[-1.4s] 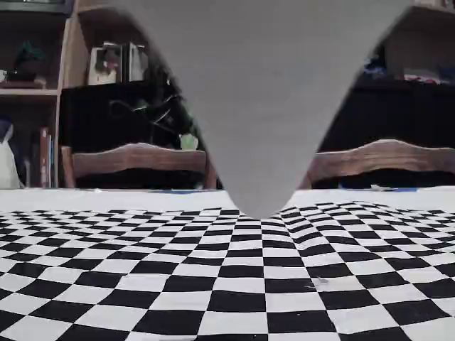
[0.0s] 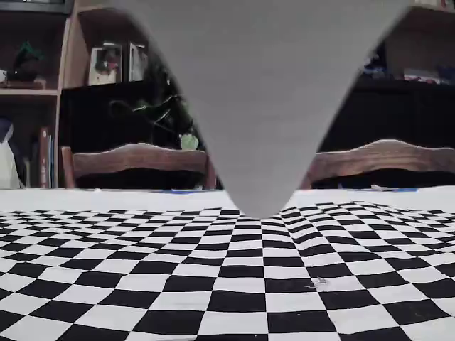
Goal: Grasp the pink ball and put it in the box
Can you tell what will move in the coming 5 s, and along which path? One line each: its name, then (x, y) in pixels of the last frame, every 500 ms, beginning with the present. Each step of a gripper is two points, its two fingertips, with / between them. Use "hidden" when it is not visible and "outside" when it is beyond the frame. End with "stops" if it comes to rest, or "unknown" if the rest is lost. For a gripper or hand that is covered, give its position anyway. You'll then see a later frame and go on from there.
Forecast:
pink ball: hidden hidden hidden hidden hidden hidden hidden hidden (93, 270) (113, 270) (147, 270)
robot gripper: (257, 212)/(260, 217) (216, 143)/(267, 161) (174, 73)/(274, 105) (132, 4)/(281, 49) outside outside outside outside outside outside outside

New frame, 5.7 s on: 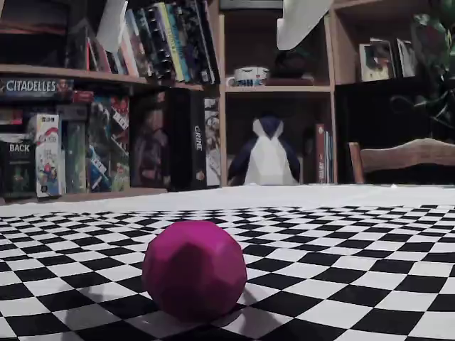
pink ball: (194, 271) (196, 271) (198, 271) (198, 271) (192, 270) (185, 270) (183, 270) (185, 270) (188, 270) (192, 270) (194, 270)
robot gripper: (111, 50)/(284, 48) (109, 75)/(285, 74) (107, 99)/(286, 99) (105, 124)/(287, 125) (104, 152)/(289, 153) (103, 179)/(290, 181) (103, 196)/(291, 198) (105, 206)/(290, 208) (106, 216)/(290, 220) (109, 230)/(289, 235) (112, 241)/(288, 246)

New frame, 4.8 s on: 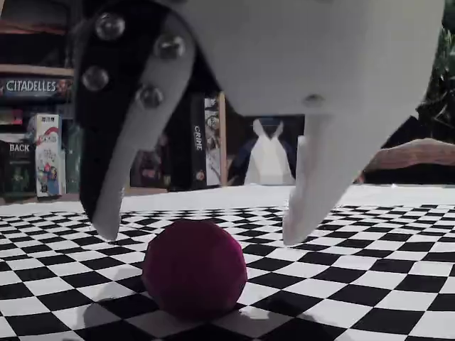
pink ball: (194, 270) (194, 270) (196, 270) (198, 270) (199, 270) (200, 270) (200, 270) (200, 270) (200, 270) (210, 269) (226, 267)
robot gripper: (111, 239)/(289, 244) (114, 245)/(288, 250) (115, 252)/(288, 257) (115, 256)/(288, 262) (117, 258)/(287, 263) (118, 262)/(287, 267) (118, 269)/(287, 274) (120, 275)/(287, 280) (124, 274)/(287, 278) (140, 275)/(288, 278) (164, 278)/(288, 278)

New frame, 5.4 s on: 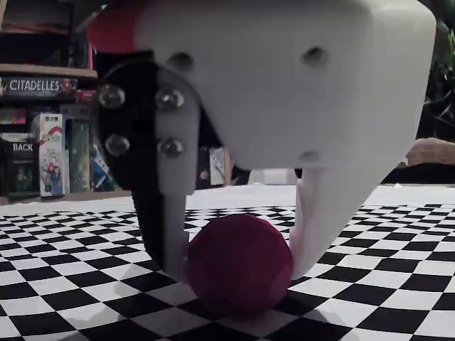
pink ball: (239, 266) (238, 217) (237, 169) (236, 125) (235, 89) (234, 53) (235, 17) (235, 5) stops
robot gripper: (183, 280)/(289, 278) (184, 233)/(288, 231) (184, 185)/(287, 183) (185, 143)/(286, 139) (185, 106)/(283, 103) (186, 71)/(281, 66) (189, 36)/(279, 32) (189, 23)/(280, 19) (188, 18)/(281, 14) stops

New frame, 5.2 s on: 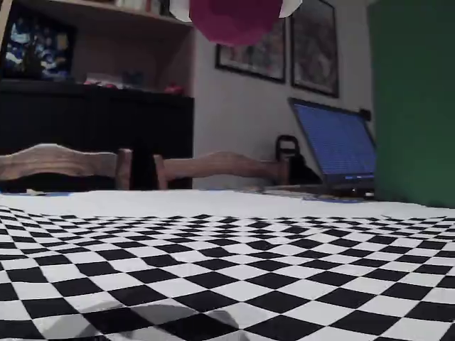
pink ball: (235, 1) (235, 1) (234, 0) (234, 0) (234, 0) (234, 1) (234, 7) (234, 22) (235, 51) (235, 77) (235, 94)
robot gripper: (186, 21)/(283, 16) (185, 15)/(283, 11) (185, 10)/(282, 6) (184, 10)/(283, 6) (183, 10)/(283, 6) (182, 12)/(284, 8) (181, 22)/(285, 18) (180, 40)/(286, 36) (178, 69)/(288, 66) (176, 95)/(290, 92) (175, 112)/(292, 109)

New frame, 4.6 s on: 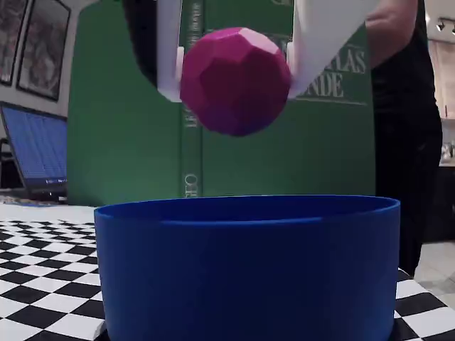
pink ball: (235, 82) (235, 97) (235, 113) (235, 129) (236, 139) hidden hidden hidden hidden hidden hidden
robot gripper: (176, 100)/(291, 97) (175, 116)/(292, 112) (175, 131)/(293, 127) (174, 146)/(294, 142) (174, 156)/(294, 152) (170, 164)/(293, 160) (164, 169)/(290, 166) (157, 175)/(288, 171) outside outside outside

